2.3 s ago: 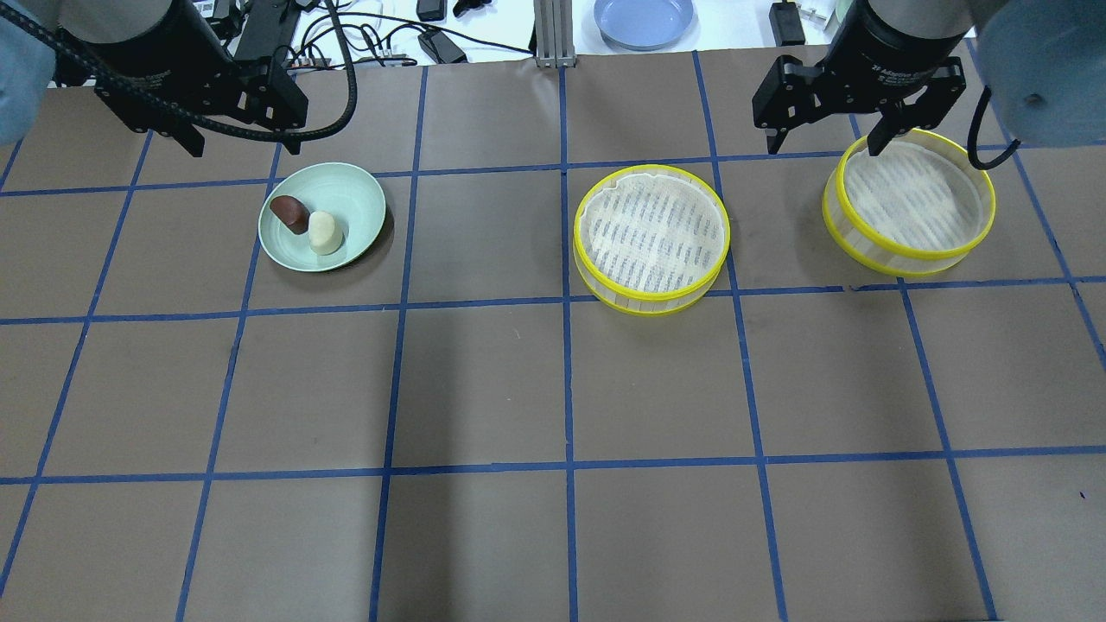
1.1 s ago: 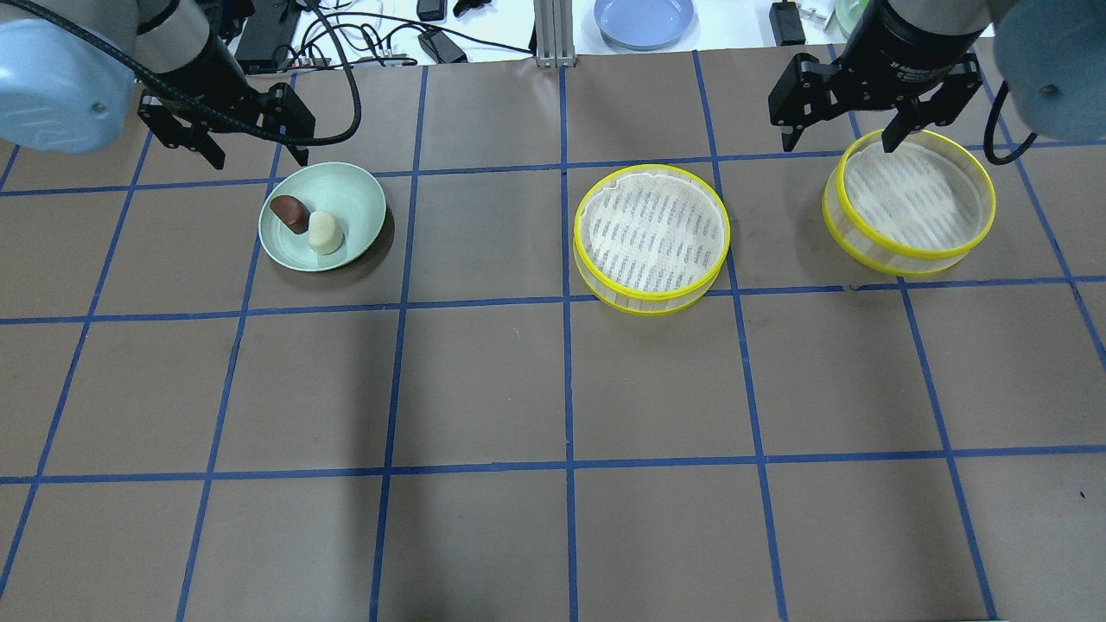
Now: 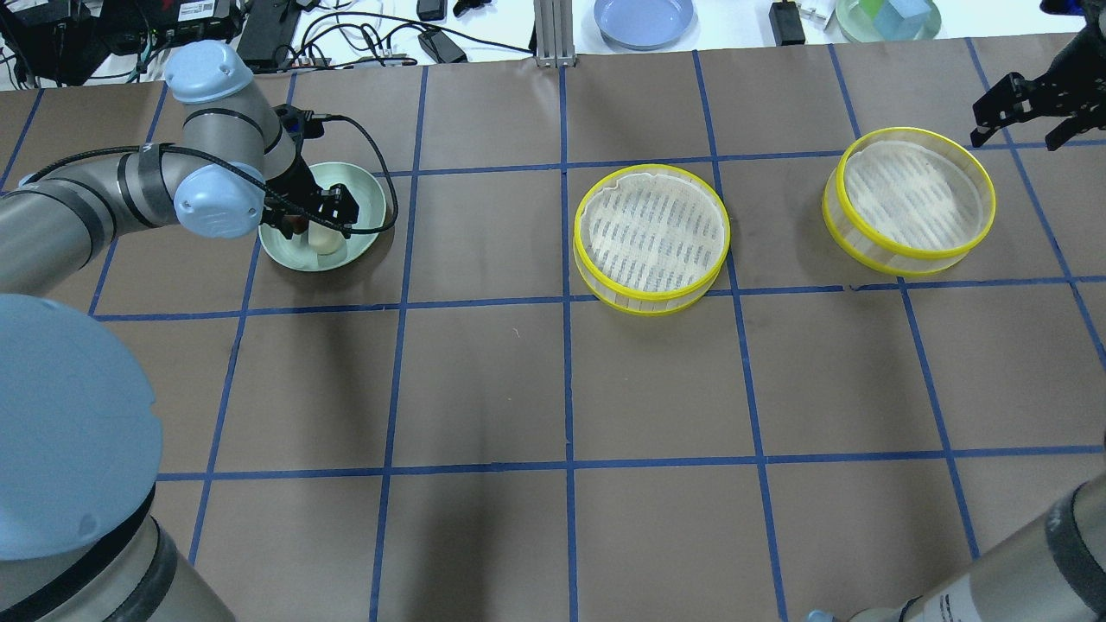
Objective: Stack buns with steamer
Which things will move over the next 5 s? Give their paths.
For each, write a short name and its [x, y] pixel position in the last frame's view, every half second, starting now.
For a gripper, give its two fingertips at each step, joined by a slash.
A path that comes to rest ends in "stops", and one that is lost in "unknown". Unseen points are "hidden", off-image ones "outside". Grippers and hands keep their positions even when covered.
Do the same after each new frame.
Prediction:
white bun: [325, 235] [329, 217] [333, 200] [400, 161] [517, 163] [591, 199] [607, 236] [610, 251] [610, 251] [610, 251] hidden
yellow-rimmed steamer basket: [909, 202] [909, 202] [909, 202] [909, 202] [906, 210] [910, 209] [919, 191] [888, 169] [795, 156] [675, 173] [650, 205]
robot's left gripper: [293, 233]/[347, 233] [306, 243]/[343, 242] [325, 219]/[333, 218] [394, 159]/[400, 157] [532, 158]/[536, 156] [599, 205]/[604, 203] [595, 230]/[628, 217] [569, 217]/[628, 197] [448, 172]/[509, 166] [320, 165]/[378, 168] [267, 196]/[321, 208]
robot's right gripper: [978, 139]/[1048, 143] [971, 167]/[1036, 167] [958, 185]/[1018, 183] [959, 199]/[1004, 195] [969, 206]/[977, 205] [972, 203]/[978, 202] [992, 177]/[998, 176] [978, 160]/[984, 160] [883, 154]/[890, 155] [747, 187]/[754, 188] [730, 221]/[736, 222]

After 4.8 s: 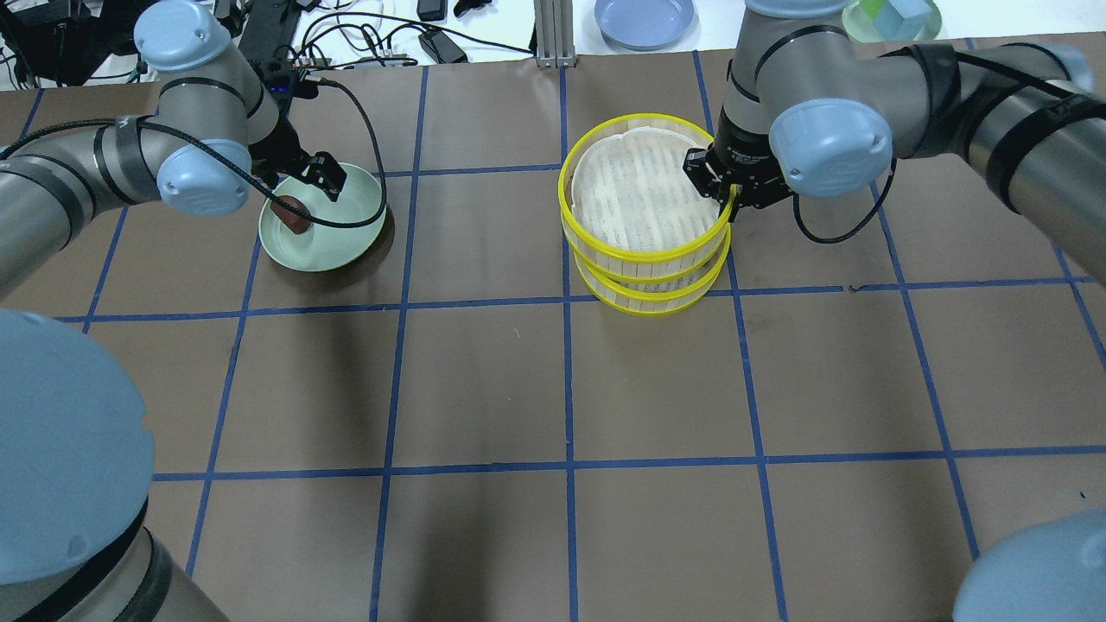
brown bun: [290, 214] [290, 214] [292, 215] [292, 212] [295, 197] [314, 169] [369, 151] [494, 154] [591, 164] [634, 181] [633, 173]
yellow-rimmed steamer basket: [645, 197] [654, 206] [654, 204] [652, 207] [652, 214] [658, 217] stops
robot's left gripper: [279, 184]/[335, 195] [263, 205]/[316, 216] [270, 209]/[319, 219] [290, 216]/[306, 219] [285, 199]/[295, 201] [298, 173]/[304, 173] [360, 137]/[367, 136] [494, 139]/[501, 135] [591, 164]/[597, 159] [616, 195]/[647, 166] [590, 197]/[645, 154]
robot's right gripper: [726, 214]/[732, 215] [734, 222]/[741, 223] [731, 216]/[737, 217] [727, 219]/[733, 221] [730, 228]/[736, 229] [738, 231]/[746, 233] [726, 199]/[770, 207] [738, 178]/[825, 192] [795, 182]/[893, 181] [803, 181]/[902, 180] [805, 181]/[904, 181]

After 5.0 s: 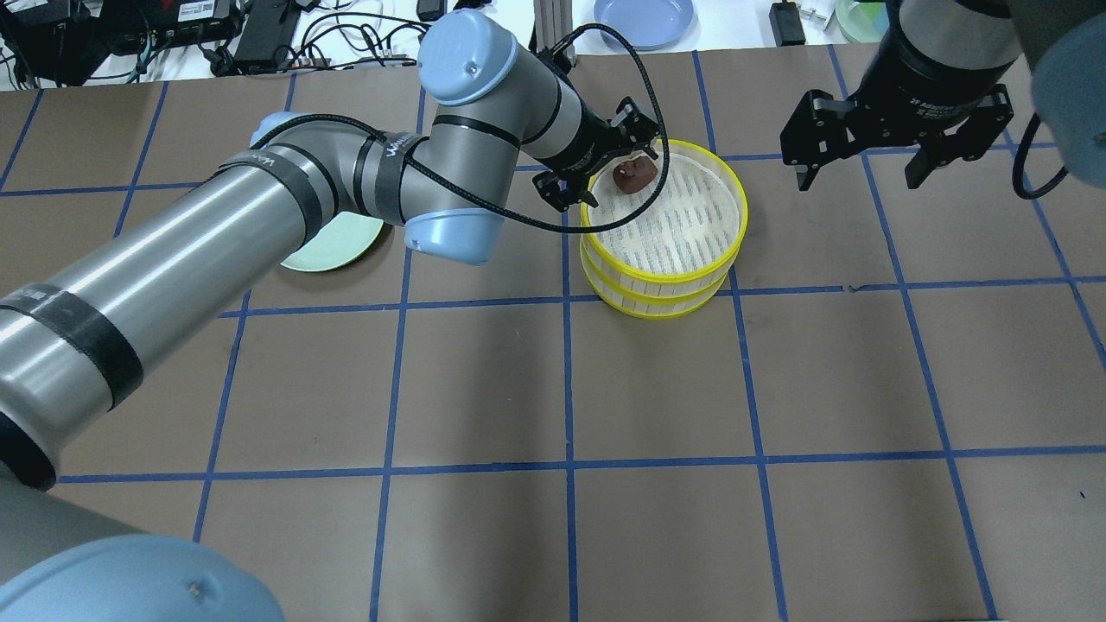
robot's left gripper: [596, 198]/[649, 154] [487, 174]/[552, 150] [348, 151]/[421, 139] [265, 162]/[346, 159] [261, 187]/[342, 182] [259, 188]/[339, 183] [257, 189]/[337, 184] [255, 188]/[335, 182] [246, 186]/[328, 179] [246, 189]/[327, 182] [237, 189]/[319, 182]

